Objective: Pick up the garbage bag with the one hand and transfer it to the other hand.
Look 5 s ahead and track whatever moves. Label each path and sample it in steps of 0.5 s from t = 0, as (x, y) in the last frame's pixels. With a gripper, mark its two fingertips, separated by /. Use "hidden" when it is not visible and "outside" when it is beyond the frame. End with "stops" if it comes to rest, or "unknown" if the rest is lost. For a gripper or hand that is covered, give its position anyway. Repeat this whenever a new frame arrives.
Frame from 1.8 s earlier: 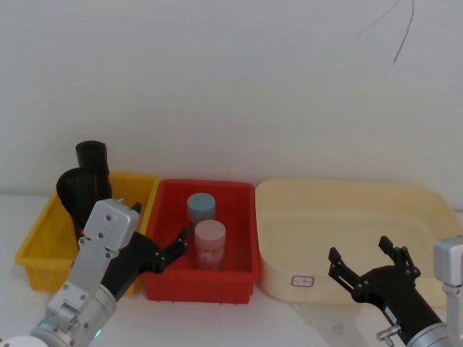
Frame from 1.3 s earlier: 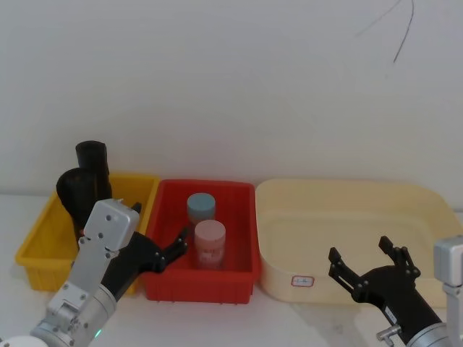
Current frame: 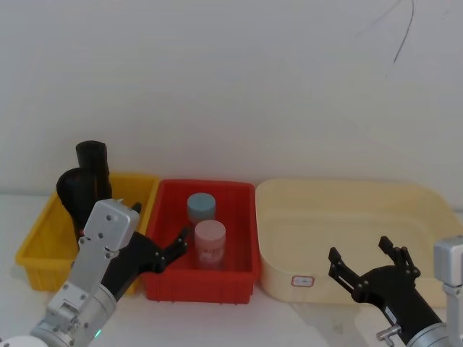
left gripper: (137, 206)/(185, 231) (141, 206)/(189, 232) (123, 210)/(166, 236) (67, 205)/(110, 227) (53, 204)/(97, 223) (39, 203)/(85, 219) (41, 207)/(86, 222) (50, 211)/(93, 227) (57, 213)/(99, 229) (59, 214)/(101, 229) (69, 209)/(108, 222)

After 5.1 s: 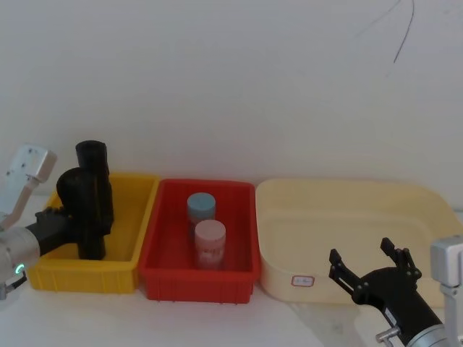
left gripper: (71, 208)/(110, 220) (80, 206)/(114, 218) (89, 205)/(118, 215) (92, 205)/(114, 215) (96, 206)/(111, 214) stops
right gripper: (333, 253)/(385, 241) (333, 253)/(385, 241) (333, 253)/(385, 241) (327, 243)/(377, 231) (320, 233)/(368, 221) (300, 225)/(345, 212) (260, 221)/(301, 205) (232, 225)/(272, 206) (211, 232)/(252, 211) (204, 234)/(244, 213) (200, 238)/(240, 216)

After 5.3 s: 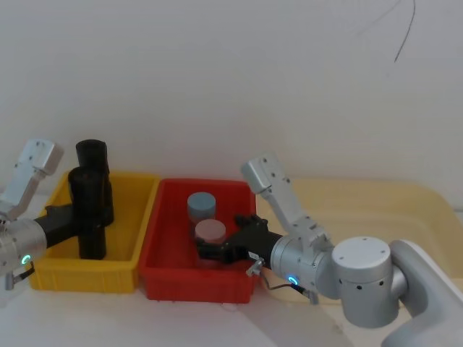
black garbage bag roll: (89, 213) (89, 213) (89, 213) (89, 213) (89, 213) (89, 213) (89, 213) (89, 213) (89, 213) (89, 213) (96, 198)
pink toothpick jar: (210, 244) (210, 244) (210, 244) (209, 244) (208, 242) (213, 228) (250, 184) (308, 161) (339, 192) (347, 227) (351, 242)
left gripper: (98, 206)/(109, 213) (98, 206)/(109, 213) (98, 206)/(109, 213) (98, 206)/(109, 213) (98, 206)/(109, 213) (98, 206)/(109, 213) (98, 206)/(109, 213) (98, 206)/(109, 213) (98, 206)/(109, 213) (98, 206)/(109, 213) (105, 191)/(116, 198)
right gripper: (198, 243)/(237, 220) (192, 246)/(229, 220) (188, 245)/(224, 220) (189, 242)/(220, 221) (192, 236)/(217, 220) (199, 220)/(226, 204) (237, 175)/(268, 158) (292, 153)/(328, 137) (322, 183)/(357, 169) (320, 202)/(364, 188) (319, 210)/(367, 195)

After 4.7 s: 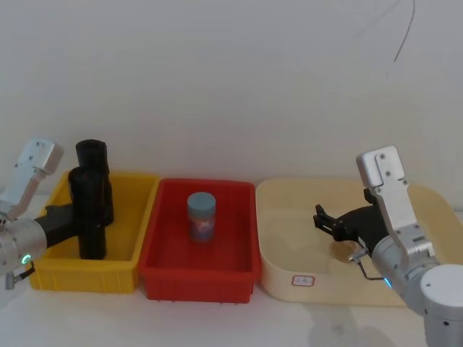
black garbage bag roll: (89, 213) (101, 189) (122, 150) (143, 139) (165, 152) (178, 169) (183, 173) (188, 173) (193, 172) (196, 173) (197, 175)
left gripper: (98, 205)/(109, 213) (111, 181)/(122, 188) (132, 143)/(143, 151) (158, 134)/(167, 143) (180, 146)/(188, 157) (191, 163)/(199, 174) (196, 167)/(204, 179) (201, 167)/(209, 179) (206, 167)/(214, 179) (209, 168)/(217, 180) (211, 170)/(219, 182)
right gripper: (318, 208)/(367, 193) (319, 212)/(367, 196) (318, 212)/(366, 196) (299, 208)/(346, 186) (281, 210)/(327, 183) (265, 206)/(309, 179) (240, 193)/(285, 169) (218, 181)/(261, 159) (209, 181)/(251, 154) (202, 176)/(242, 146) (192, 174)/(233, 143)

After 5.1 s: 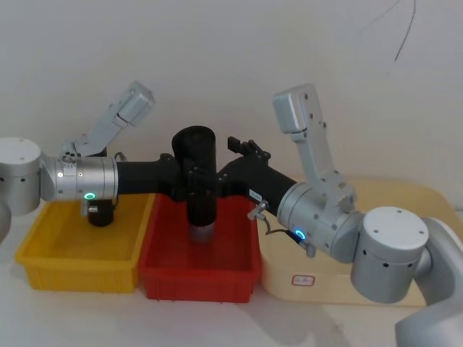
right gripper: (190, 174)/(231, 142) (182, 169)/(222, 139) (175, 162)/(216, 136) (167, 154)/(211, 131) (163, 148)/(207, 127) (163, 145)/(204, 125) (167, 143)/(202, 125) (168, 141)/(201, 125) stops

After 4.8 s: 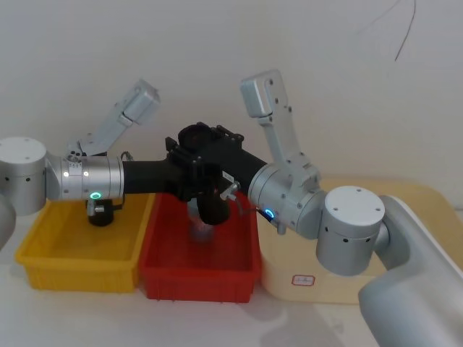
right gripper: (169, 141)/(200, 126) (174, 142)/(204, 127) (177, 135)/(208, 121) (179, 130)/(211, 116) (180, 129)/(211, 116) (177, 130)/(215, 114) (174, 133)/(215, 115) (171, 136)/(215, 116) stops

